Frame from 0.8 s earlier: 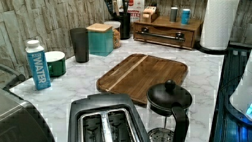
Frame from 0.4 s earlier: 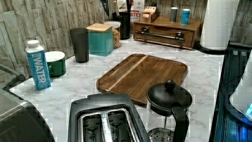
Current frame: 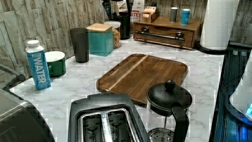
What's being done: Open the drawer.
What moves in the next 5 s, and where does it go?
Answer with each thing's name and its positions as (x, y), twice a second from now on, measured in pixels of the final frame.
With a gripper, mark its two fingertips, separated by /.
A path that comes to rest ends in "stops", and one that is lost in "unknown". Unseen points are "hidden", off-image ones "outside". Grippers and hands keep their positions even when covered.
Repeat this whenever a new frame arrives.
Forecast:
wooden drawer with metal handle: (167, 31) (167, 31) (167, 31) (167, 31) (167, 31) (167, 31) (167, 31) (167, 31) (167, 31) (166, 31) (162, 35)
black robot gripper: (110, 18)/(130, 15) (120, 19)/(134, 16) (137, 21)/(147, 18) (149, 25)/(158, 20) (149, 30)/(157, 22) (149, 34)/(156, 26) (149, 41)/(157, 32) (150, 45)/(157, 36) (152, 47)/(159, 38) (151, 48)/(159, 39) (145, 53)/(153, 43)

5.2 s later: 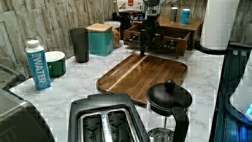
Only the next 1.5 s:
black robot gripper: (142, 55)/(151, 45) (136, 59)/(146, 48) stops

